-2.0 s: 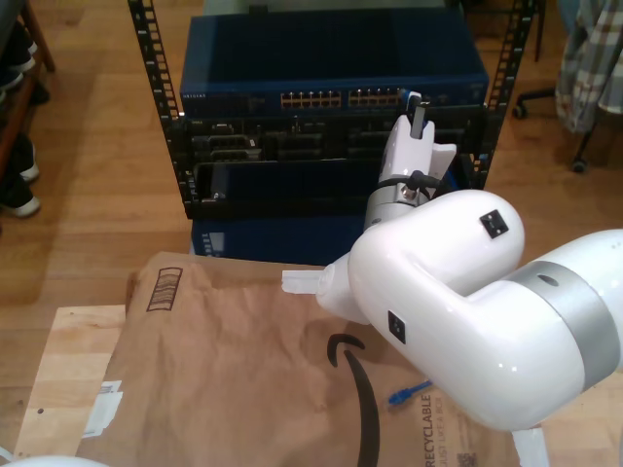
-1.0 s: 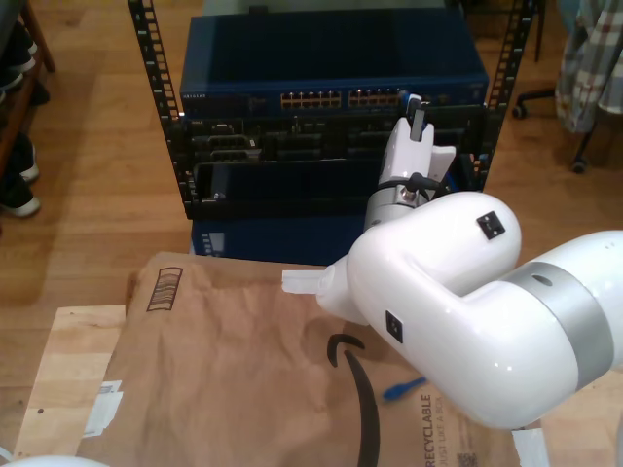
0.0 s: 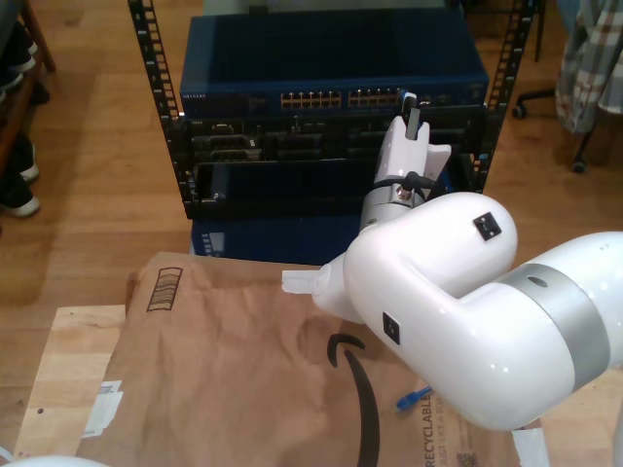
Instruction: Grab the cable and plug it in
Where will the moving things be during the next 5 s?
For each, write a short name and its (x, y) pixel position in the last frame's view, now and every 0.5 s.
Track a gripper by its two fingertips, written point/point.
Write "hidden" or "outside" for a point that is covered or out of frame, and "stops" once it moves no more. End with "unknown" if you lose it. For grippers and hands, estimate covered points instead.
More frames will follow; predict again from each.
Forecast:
robot's right gripper: (408, 102)/(407, 107) (410, 102)/(408, 107) (409, 99)/(407, 104) (408, 96)/(406, 101) (409, 98)/(407, 103) (405, 107)/(401, 121) (408, 104)/(404, 117) (407, 104)/(406, 108) (409, 100)/(408, 104) (413, 101)/(412, 105) (407, 103)/(406, 107)

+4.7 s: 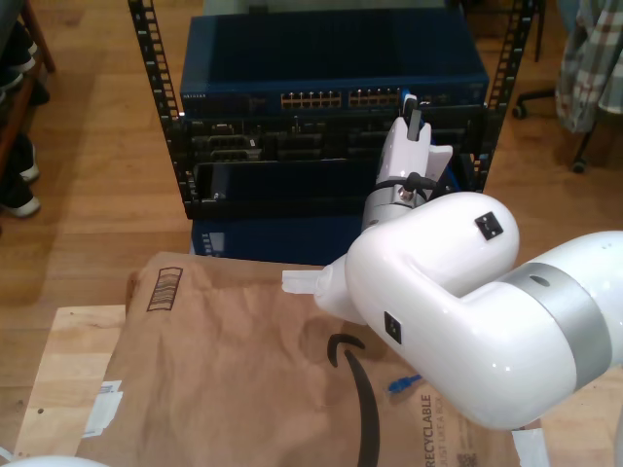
robot's right gripper: (411, 104)/(410, 108) (404, 101)/(402, 105) (406, 102)/(404, 109) (427, 98)/(422, 116) (461, 98)/(455, 125) (529, 97)/(536, 152) outside outside outside outside outside

